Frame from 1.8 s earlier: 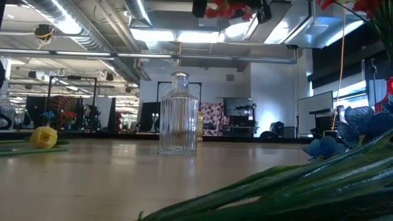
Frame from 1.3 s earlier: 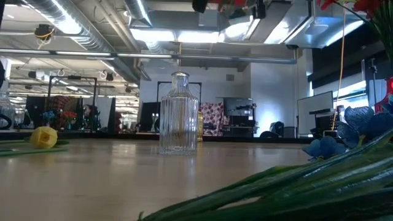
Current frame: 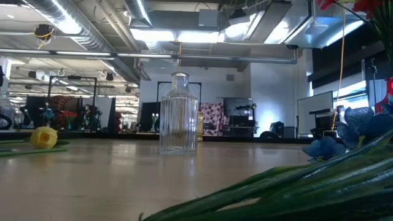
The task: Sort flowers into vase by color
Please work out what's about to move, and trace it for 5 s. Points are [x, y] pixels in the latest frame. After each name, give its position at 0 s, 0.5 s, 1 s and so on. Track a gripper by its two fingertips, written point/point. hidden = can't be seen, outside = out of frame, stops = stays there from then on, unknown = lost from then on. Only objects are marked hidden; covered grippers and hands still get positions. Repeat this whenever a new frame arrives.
red flower bunch: hidden hidden hidden hidden hidden [372, 21] [356, 28] [338, 31] [347, 32] [350, 34] [354, 36]
red flower bunch: [378, 26] [378, 26] [378, 26] [377, 28] [377, 31] [377, 34] [367, 36] [356, 36] [364, 36] [366, 36] [368, 36]
red glass vase: [387, 110] [387, 110] [387, 110] [384, 111] [380, 112] [376, 113] [365, 114] [359, 114] [365, 114] stops
robot's right gripper: outside outside outside outside outside [346, 5]/[346, 5] [331, 19]/[330, 20] [317, 34]/[316, 35] [329, 37]/[328, 38] [339, 20]/[323, 37] outside/[340, 7]

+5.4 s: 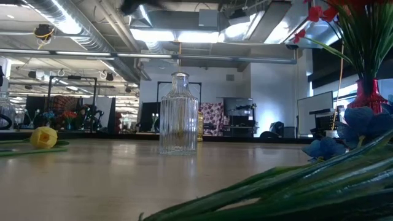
yellow tulip: [44, 139] [44, 139] [43, 139] [42, 139] [70, 117] [104, 65] [168, 12] [182, 35] [183, 40] [184, 41] [185, 58]
robot's left gripper: [172, 16]/[179, 8] [93, 80]/[100, 78] [56, 119]/[45, 118] [43, 141]/[29, 141] [49, 146]/[45, 147] [78, 85]/[78, 85] [180, 10]/[180, 10] [188, 49]/[188, 49] [188, 46]/[188, 46] [186, 47]/[186, 47] [186, 63]/[186, 63]
robot's right gripper: outside outside outside outside outside/[340, 2] outside/[340, 2] outside/[339, 0] outside outside outside outside

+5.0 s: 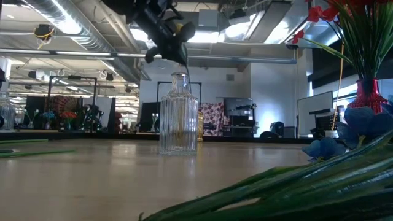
yellow tulip: [185, 58] [194, 79] [192, 78] [189, 77] stops
yellow tulip: [31, 153] [31, 153] [31, 153] [31, 153] [31, 153] [28, 153] [22, 153] [114, 41] [174, 16] [213, 7] [234, 6]
robot's left gripper: [186, 63]/[186, 63] [174, 71]/[181, 65] [118, 59]/[125, 55] [34, 42]/[46, 35] outside outside outside [141, 25]/[141, 25] outside outside outside
robot's right gripper: outside outside outside/[339, 1] outside outside outside outside/[343, 3] outside outside outside outside/[230, 2]

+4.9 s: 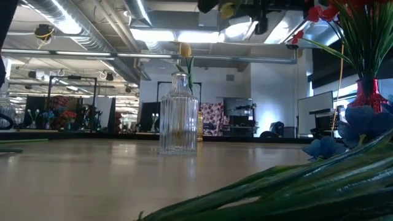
yellow tulip: [233, 7] [236, 4] [239, 4] [232, 19] [216, 44] [211, 57] [205, 73] [205, 81] stops
yellow tulip: [18, 141] [18, 141] [18, 141] [18, 141] [18, 141] [18, 141] [18, 141] [18, 141] [18, 141] [18, 141] [24, 130]
robot's left gripper: outside outside outside [136, 7]/[138, 2] [121, 25]/[123, 23] [108, 30]/[113, 26] [77, 43]/[83, 38] [23, 51]/[27, 46] [2, 84]/outside outside outside
robot's right gripper: outside/[231, 3] outside outside [226, 21]/[227, 21] [214, 37]/[215, 37] [209, 52]/[210, 53] [194, 62]/[203, 70] [215, 48]/[227, 56] outside/[254, 3] outside outside

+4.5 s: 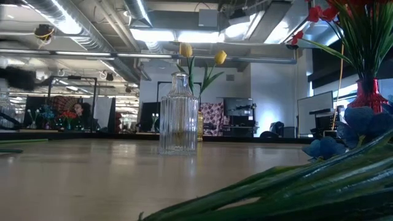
yellow tulip: [18, 141] [24, 130] [30, 119] [53, 119] [102, 137] [112, 141] [126, 134] [144, 52] [160, 24] [175, 44] [185, 63]
robot's left gripper: outside outside outside [101, 96]/[100, 96] [108, 109]/[97, 108] [106, 134]/[96, 135] [102, 148]/[100, 148] [150, 44]/[150, 43] [162, 34]/[162, 34] [185, 47]/[185, 47] [192, 62]/[192, 62]

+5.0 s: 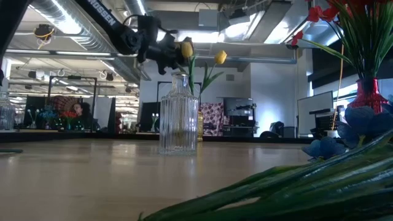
yellow tulip: [189, 76] [182, 69] [174, 64] stops
yellow tulip: [185, 63] [181, 68] [180, 76] stops
blue flower bunch: [9, 151] [9, 151] [9, 151] [9, 151] [9, 151] [9, 151] [9, 151] [9, 151] [9, 151] [4, 151] [14, 82]
robot's left gripper: [192, 62]/[192, 62] [188, 74]/[191, 73] [183, 55]/[188, 50] [183, 64]/[188, 59] [185, 48]/[190, 43] outside outside outside outside outside outside

